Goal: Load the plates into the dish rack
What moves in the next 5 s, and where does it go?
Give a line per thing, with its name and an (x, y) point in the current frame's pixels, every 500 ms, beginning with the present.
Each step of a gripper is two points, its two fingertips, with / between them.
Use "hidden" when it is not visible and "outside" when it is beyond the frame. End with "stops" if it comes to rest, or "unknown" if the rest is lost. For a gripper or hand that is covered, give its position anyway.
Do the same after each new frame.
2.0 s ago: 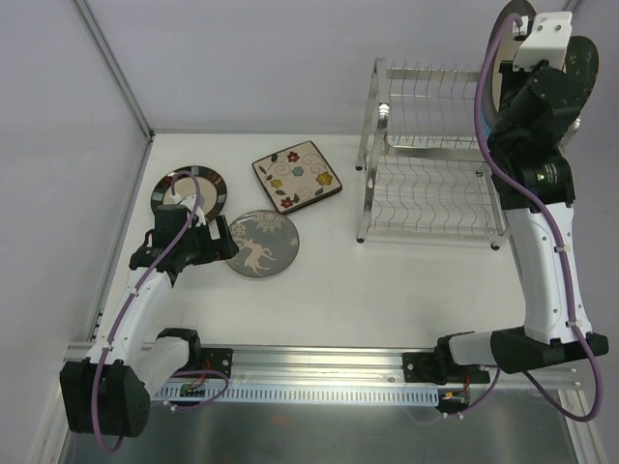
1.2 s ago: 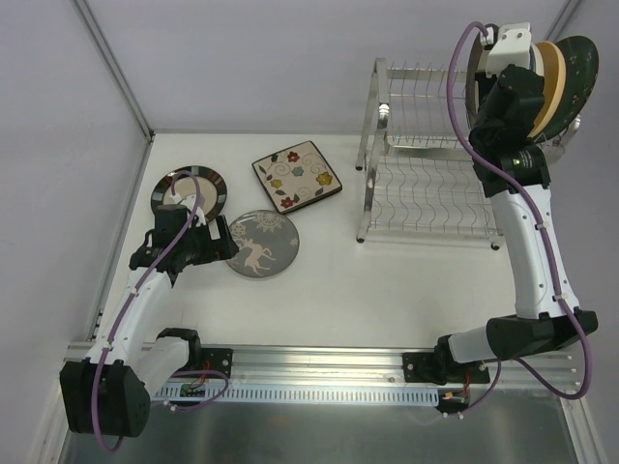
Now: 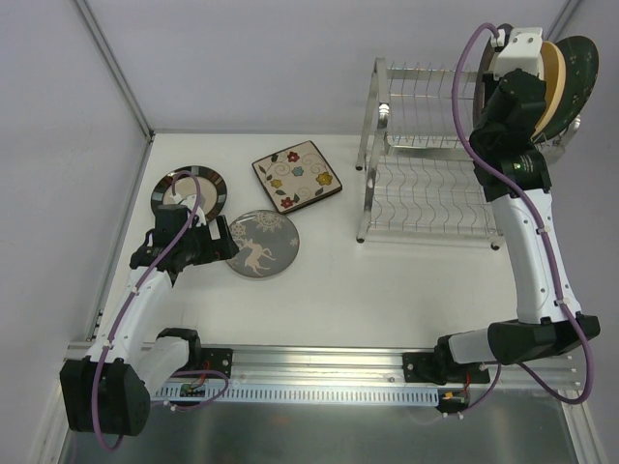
robot's left gripper: (206, 254)/(237, 248) (207, 254)/(238, 248) (207, 254)/(238, 249) (207, 254)/(238, 249) (207, 255)/(238, 249) (207, 255)/(238, 249) (207, 256)/(238, 250) (212, 265)/(240, 252) (223, 277)/(244, 258) (234, 265)/(247, 248) (244, 260)/(245, 259)
robot's right gripper: (524, 87)/(525, 87) (522, 87)/(524, 87) (518, 86)/(519, 86) (516, 87)/(519, 87) (506, 94)/(523, 95) (510, 89)/(550, 92) (500, 116)/(556, 121) (444, 195)/(484, 195) (396, 249)/(421, 250) (386, 253)/(408, 254) (375, 259)/(396, 258)

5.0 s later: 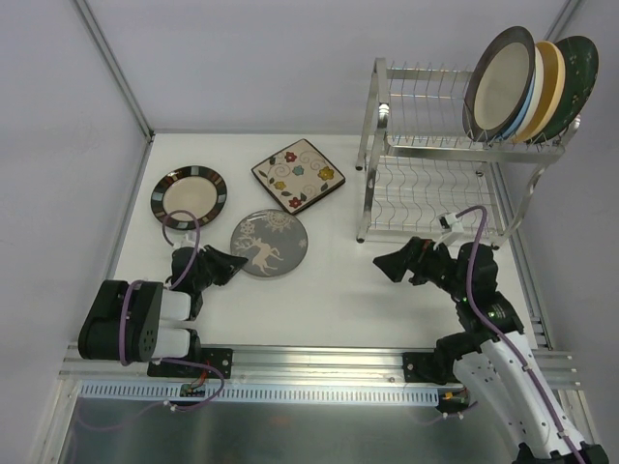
grey reindeer plate: (269, 243) (275, 251) (283, 251) (288, 246) (291, 245) (295, 248) (315, 224) (340, 190) (392, 128) (449, 57) (471, 63)
robot's left gripper: (244, 260)/(245, 259) (247, 261)/(248, 260) (251, 261)/(252, 261) (255, 256)/(255, 256) (257, 253)/(258, 252) (258, 254)/(259, 251) (255, 249)/(262, 240) (241, 247)/(259, 239) (214, 254)/(243, 248) (203, 257)/(235, 251) (202, 257)/(234, 251)
robot's right gripper: (375, 259)/(396, 258) (353, 263)/(373, 263) (338, 258)/(357, 260) (320, 250)/(338, 250) (312, 245)/(319, 245) (317, 244)/(317, 244) (332, 240)/(332, 240) (367, 193)/(368, 192) (427, 134)/(429, 134) (477, 66)/(478, 66) (508, 70)/(510, 70)

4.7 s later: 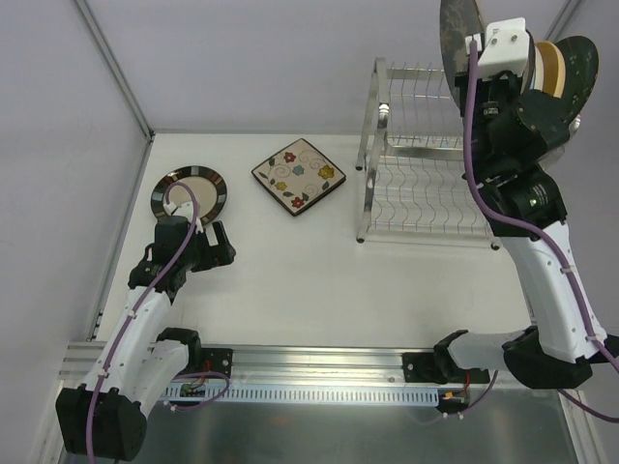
grey reindeer plate: (465, 52) (474, 68) (480, 81) (480, 84) stops
robot's left gripper: (202, 257)/(234, 251) (203, 257)/(234, 251) (203, 258)/(235, 252) (203, 258)/(235, 252) (203, 258)/(235, 252) (204, 258)/(236, 252) (204, 258)/(236, 252) (206, 261)/(237, 254) (197, 248)/(225, 232) (164, 239)/(179, 211) (168, 243)/(179, 219)
robot's right gripper: (490, 60)/(492, 60) (504, 79)/(506, 79) (500, 90)/(501, 90) (496, 93)/(497, 93) (490, 98)/(500, 99) (487, 95)/(512, 99) (488, 94)/(541, 100) (478, 156)/(527, 159) (427, 225)/(463, 227) (414, 239)/(446, 239) (411, 241)/(442, 241)

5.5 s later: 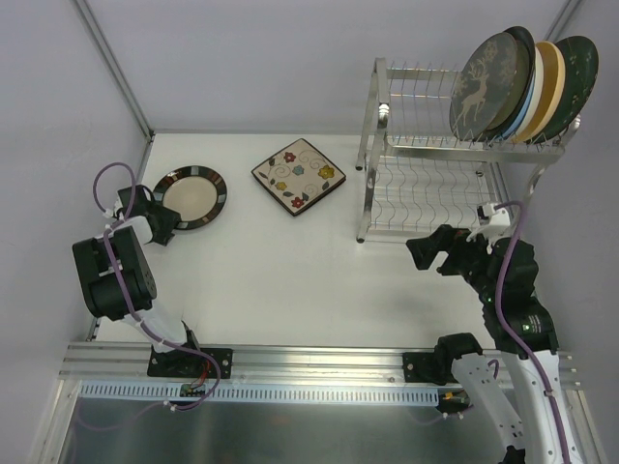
cream plate with striped rim: (189, 197) (191, 203) (199, 208) (238, 219) (249, 224) (248, 226) (246, 228) (250, 230) (256, 230) stops
robot's left gripper: (172, 233)/(178, 219) (177, 231)/(180, 224) (185, 237)/(187, 231) (219, 240)/(222, 235) (224, 254)/(230, 244) (224, 250)/(228, 245) (223, 250)/(226, 246) (225, 253)/(228, 249) (231, 256)/(236, 249) stops

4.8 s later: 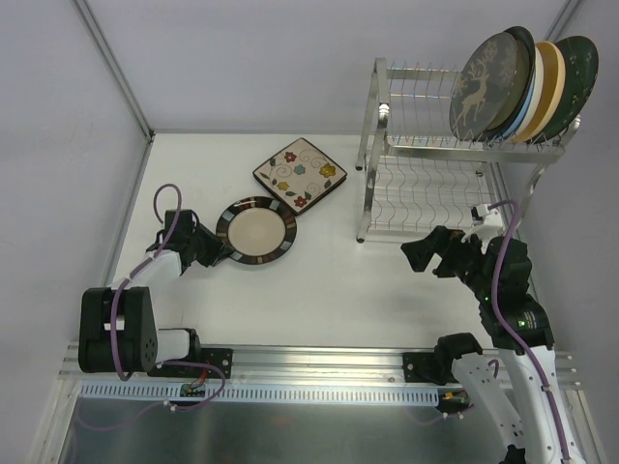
cream plate with striped rim: (256, 230) (256, 230) (255, 232) (256, 231) (256, 231) (257, 232) (260, 234) (264, 236) (269, 236) (273, 237) (276, 236)
robot's left gripper: (230, 252)/(233, 248) (230, 253)/(233, 249) (230, 255)/(233, 250) (230, 253)/(233, 249) (227, 246)/(229, 244) (233, 248)/(234, 247) (235, 251)/(236, 250) (239, 253)/(239, 251) (243, 255)/(243, 253) stops
robot's right gripper: (403, 245)/(433, 246) (403, 245)/(433, 246) (403, 245)/(433, 246) (403, 246)/(433, 247) (400, 247)/(429, 248) (370, 249)/(392, 252) (329, 247)/(350, 256) (306, 248)/(326, 260) (291, 238)/(309, 250) (289, 237)/(302, 247) (296, 240)/(298, 242)

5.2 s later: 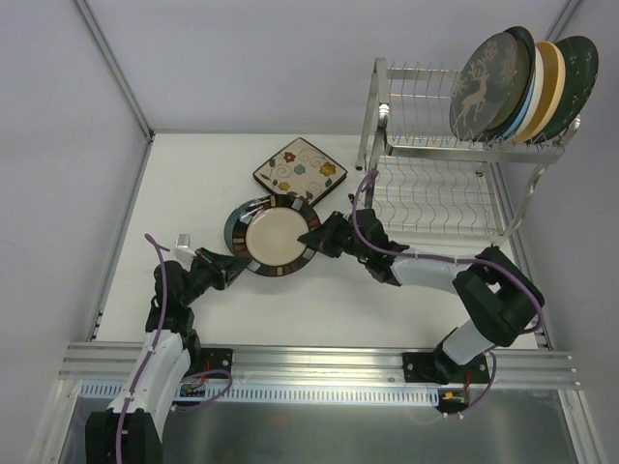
cream plate with striped rim: (277, 236) (298, 240) (331, 200) (365, 160) (408, 97) (458, 49) (484, 67) (477, 80) (475, 82) (473, 83) (470, 84)
robot's left gripper: (248, 258)/(248, 256) (248, 261)/(251, 247) (243, 255)/(253, 238) (223, 244)/(246, 232) (207, 251)/(236, 242) stops
robot's right gripper: (300, 239)/(301, 239) (321, 240)/(323, 240) (358, 223)/(360, 223) (398, 174)/(401, 173) (443, 106)/(447, 105) (489, 43)/(493, 43) (520, 53)/(524, 53) (493, 68)/(496, 68) stops

